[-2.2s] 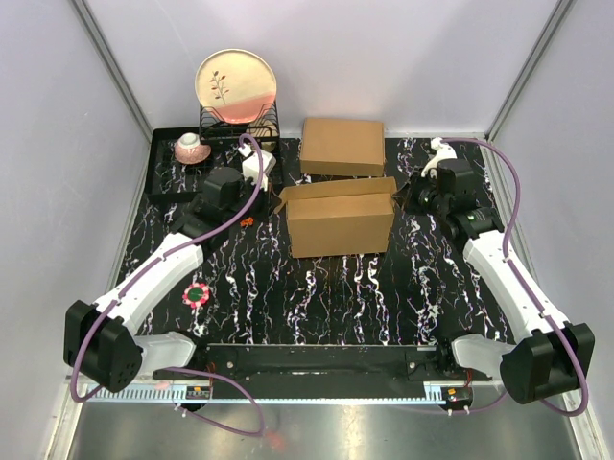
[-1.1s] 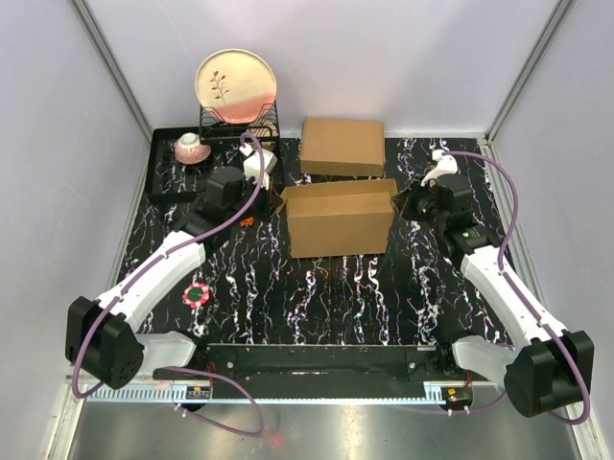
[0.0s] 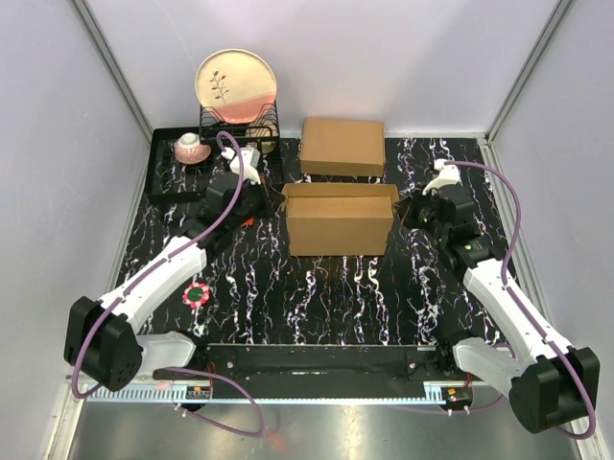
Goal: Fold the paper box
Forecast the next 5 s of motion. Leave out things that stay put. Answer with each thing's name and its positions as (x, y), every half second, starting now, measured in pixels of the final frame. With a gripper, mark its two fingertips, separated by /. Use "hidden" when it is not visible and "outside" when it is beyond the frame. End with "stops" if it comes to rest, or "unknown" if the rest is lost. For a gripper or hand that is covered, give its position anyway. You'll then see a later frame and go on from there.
robot's right gripper: (395, 204)/(395, 204) (395, 205)/(395, 205) (395, 206)/(395, 206) (394, 207)/(394, 207) (394, 206)/(394, 206) (394, 206)/(394, 206) (392, 205)/(392, 205) (391, 208)/(391, 208) (390, 216)/(401, 218) (391, 210)/(405, 212) (391, 203)/(398, 203)

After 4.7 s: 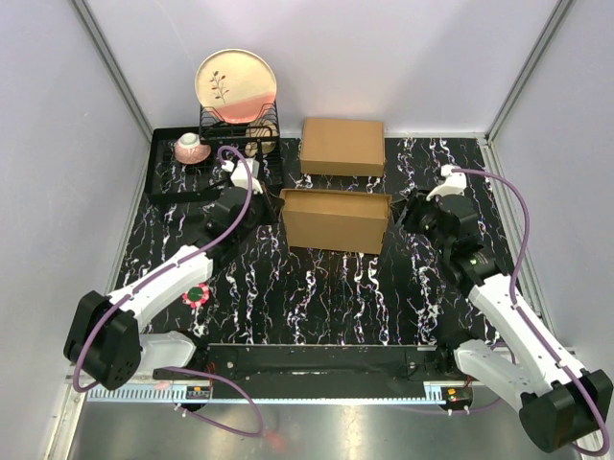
robot's right gripper: (392, 204)/(405, 205) (393, 203)/(396, 203) (394, 201)/(394, 201) (392, 205)/(392, 205) (392, 211)/(392, 211) (392, 205)/(403, 206) (390, 204)/(397, 205) (392, 199)/(392, 199) (392, 202)/(392, 202) (391, 206)/(391, 206) (392, 207)/(392, 207)

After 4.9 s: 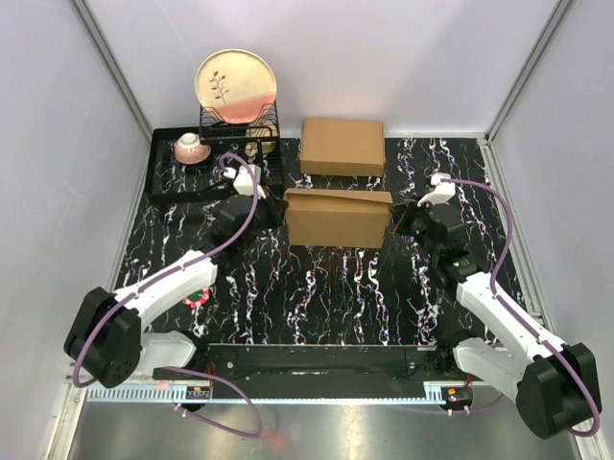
robot's left gripper: (286, 204)/(287, 204) (275, 212)/(284, 212) (270, 209)/(283, 208) (276, 202)/(286, 202) (283, 200)/(285, 200) (286, 199)/(286, 199) (287, 201)/(287, 201) stops
robot's right gripper: (392, 207)/(392, 207) (392, 207)/(392, 207) (392, 207)/(392, 207) (392, 206)/(392, 206) (392, 206)/(392, 206) (391, 207)/(391, 207) (392, 209)/(392, 209) (393, 210)/(393, 210) (399, 225)/(408, 226) (396, 192)/(396, 192) (385, 199)/(385, 199)

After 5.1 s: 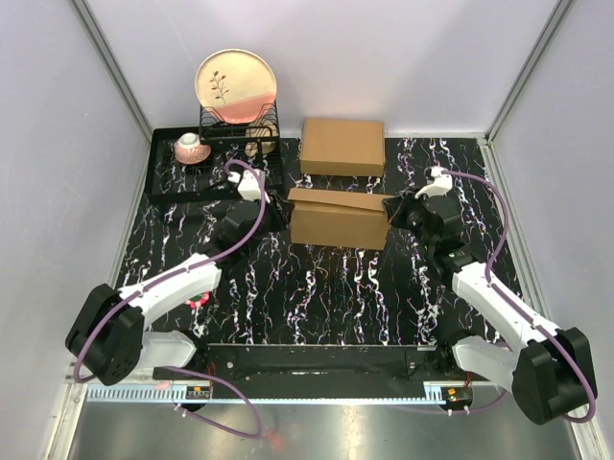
brown cardboard box: (341, 218) (339, 221) (339, 222) (339, 222) (339, 222) (339, 222) (343, 223) (346, 225) (348, 227) (343, 243) (340, 251)
robot's left gripper: (284, 205)/(292, 205) (263, 213)/(282, 213) (272, 195)/(277, 195) (285, 184)/(285, 184) (295, 196)/(295, 196) (296, 195)/(296, 195) (298, 198)/(298, 198) (301, 199)/(301, 199) (302, 204)/(302, 204) (310, 240)/(310, 240) (276, 260)/(294, 260)
robot's right gripper: (385, 200)/(385, 200) (384, 199)/(384, 199) (384, 200)/(384, 200) (385, 201)/(385, 201) (385, 202)/(385, 202) (385, 203)/(385, 203) (386, 204)/(386, 204) (387, 203)/(387, 203) (390, 207)/(390, 207) (391, 241)/(391, 241) (389, 248)/(399, 252)

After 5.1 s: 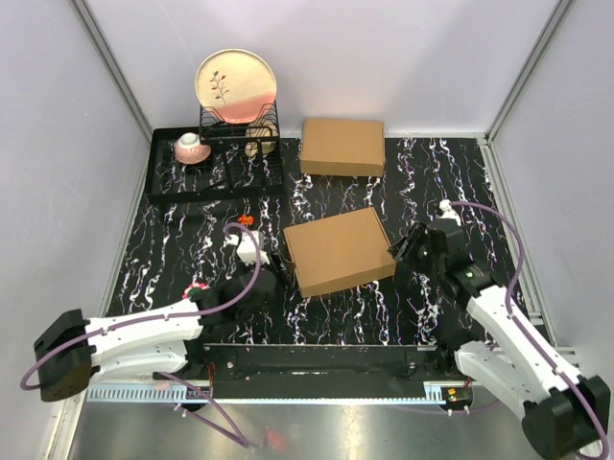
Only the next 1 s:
robot's left gripper: (274, 264)/(292, 262) (261, 263)/(279, 257) (280, 261)/(298, 257)
robot's right gripper: (390, 249)/(399, 253) (381, 233)/(394, 238) (383, 238)/(397, 243)

